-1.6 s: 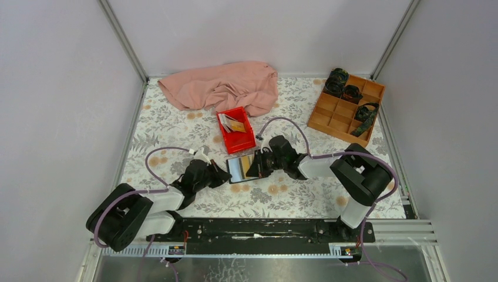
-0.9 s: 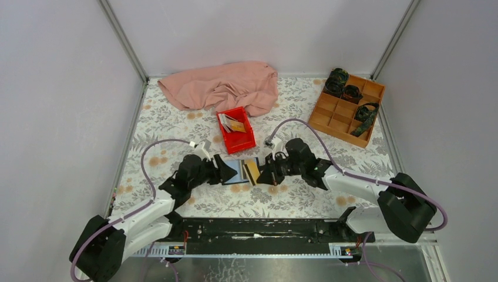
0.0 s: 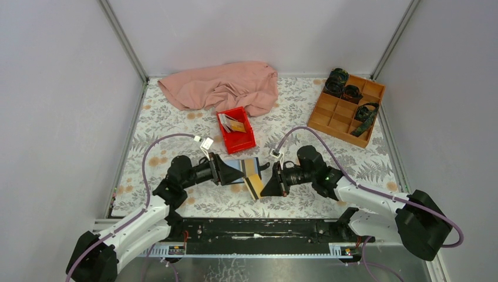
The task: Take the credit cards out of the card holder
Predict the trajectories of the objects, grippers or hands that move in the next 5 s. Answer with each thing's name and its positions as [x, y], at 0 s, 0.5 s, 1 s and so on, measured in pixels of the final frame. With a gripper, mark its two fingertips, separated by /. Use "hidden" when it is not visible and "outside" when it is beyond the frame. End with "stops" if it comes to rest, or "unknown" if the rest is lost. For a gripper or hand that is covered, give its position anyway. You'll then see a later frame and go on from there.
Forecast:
gold credit card with black stripe: [254, 186] [254, 185] [253, 184] [252, 181] [249, 169] [242, 140] [237, 121] [237, 120] hidden [237, 125] [237, 125]
robot's left gripper: [242, 172]/[245, 174] [244, 175]/[247, 178] [247, 180]/[248, 180] [249, 181]/[249, 181] [244, 147]/[244, 147] [235, 117]/[235, 117] [234, 117]/[234, 117] [235, 116]/[235, 116] [234, 111]/[234, 111] [230, 113]/[236, 110] [241, 135]/[241, 135]
robot's right gripper: [261, 193]/[261, 193] [259, 194]/[259, 194] [257, 192]/[257, 192] [256, 194]/[257, 192] [274, 164]/[286, 161] [284, 170]/[297, 169] [285, 169]/[297, 167] [283, 169]/[295, 167] [282, 172]/[292, 170] [281, 173]/[291, 171] [278, 174]/[278, 174]

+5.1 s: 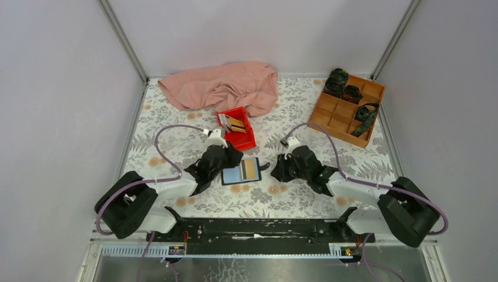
gold credit card with black stripe: [248, 169] [248, 169] [249, 168] [249, 167] [250, 167] [249, 166] [246, 166] [244, 164] [245, 166] [242, 167] [238, 164]
robot's left gripper: [241, 153]/[243, 153] [246, 172]/[249, 171] [242, 168]/[247, 167] [240, 168]/[247, 166] [244, 168]/[248, 166] [244, 170]/[247, 168] [243, 171]/[245, 169] [244, 166]/[246, 165] [245, 169]/[247, 167] [244, 168]/[244, 168] [238, 170]/[238, 170]
robot's right gripper: [271, 173]/[273, 172] [253, 165]/[256, 164] [252, 170]/[256, 169] stops

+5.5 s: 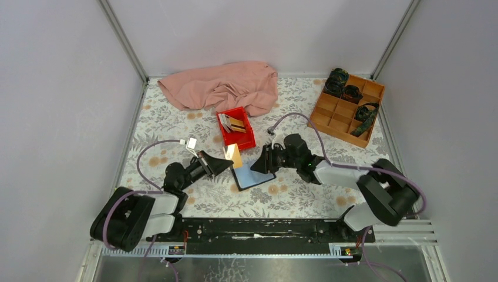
gold credit card with black stripe: [233, 156] [234, 156] [235, 156] [238, 163] [241, 171] [243, 177] [242, 174] [240, 160] [240, 154] stops
robot's left gripper: [233, 160]/[233, 160] [232, 160]/[232, 160] [234, 161]/[234, 161] [240, 164]/[240, 164] [241, 161]/[240, 163] [241, 163]/[241, 164] [241, 165]/[241, 165] [237, 154]/[237, 154] [232, 142]/[232, 142] [232, 145]/[232, 145] [233, 146]/[233, 146]
robot's right gripper: [251, 168]/[254, 166] [247, 169]/[249, 164] [246, 172]/[248, 167] [242, 168]/[243, 166] [244, 174]/[244, 174] [247, 182]/[247, 182] [245, 179]/[245, 179] [248, 170]/[251, 164] [251, 167]/[256, 161] [249, 167]/[251, 162] [246, 160]/[247, 158]

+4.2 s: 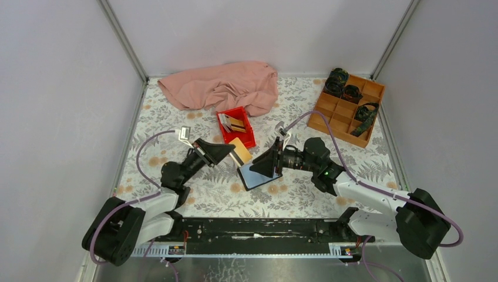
gold credit card with black stripe: [240, 151] [238, 153] [237, 154] [238, 158] [241, 163] [238, 153] [229, 125] [231, 121] [233, 121] [235, 124] [236, 125]
robot's left gripper: [235, 144]/[235, 144] [232, 146]/[232, 146] [233, 147]/[233, 147] [239, 156]/[239, 157] [238, 161]/[238, 161] [238, 157]/[238, 157] [221, 122]/[221, 122] [228, 113]/[228, 113] [229, 116]/[229, 116] [232, 120]/[232, 120] [230, 119]/[232, 118]
robot's right gripper: [250, 167]/[252, 161] [248, 165]/[249, 160] [246, 160]/[246, 160] [247, 163]/[247, 163] [251, 167]/[251, 167] [251, 168]/[255, 159] [269, 160]/[281, 156] [269, 161]/[281, 157] stops

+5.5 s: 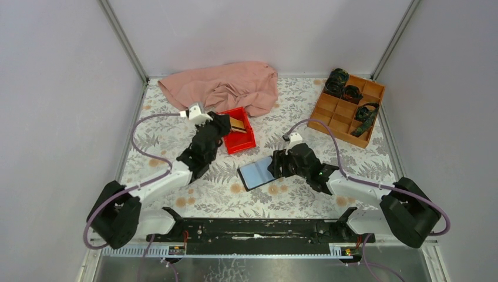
black card holder with blue sleeves: [259, 173] [259, 173] [263, 171] [267, 171] [267, 171] [265, 171] [265, 171] [265, 170] [269, 169] stops
robot's left gripper: [225, 117]/[228, 115] [242, 176]/[242, 176] [245, 177]/[245, 177] [250, 175]/[250, 175] [249, 177]/[249, 177] [248, 178]/[248, 178] [243, 176]/[243, 176] [251, 176]/[251, 176] [256, 175]/[256, 175] stops
robot's right gripper: [268, 167]/[281, 164] [268, 169]/[278, 166] [268, 171]/[270, 171] [257, 172]/[267, 169] [273, 162]/[276, 162] [274, 166]/[280, 166] [274, 164]/[281, 164] [278, 165]/[278, 165] [278, 164]/[278, 164] [270, 169]/[270, 169] [271, 168]/[271, 167]

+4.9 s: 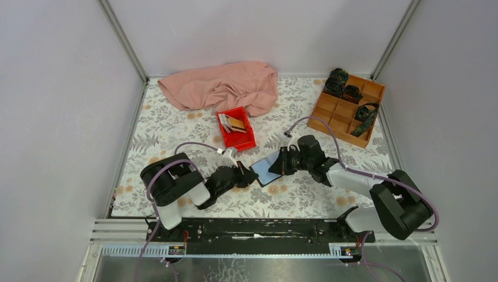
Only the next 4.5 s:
robot's right gripper: [269, 169]/[270, 169] [280, 164]/[284, 165] [273, 165]/[277, 166] [261, 177]/[265, 176] [266, 172]/[271, 172] [279, 164]/[285, 165] [270, 170]/[275, 170] [268, 172]/[274, 172] [281, 169]/[287, 169] [283, 168]/[289, 169]

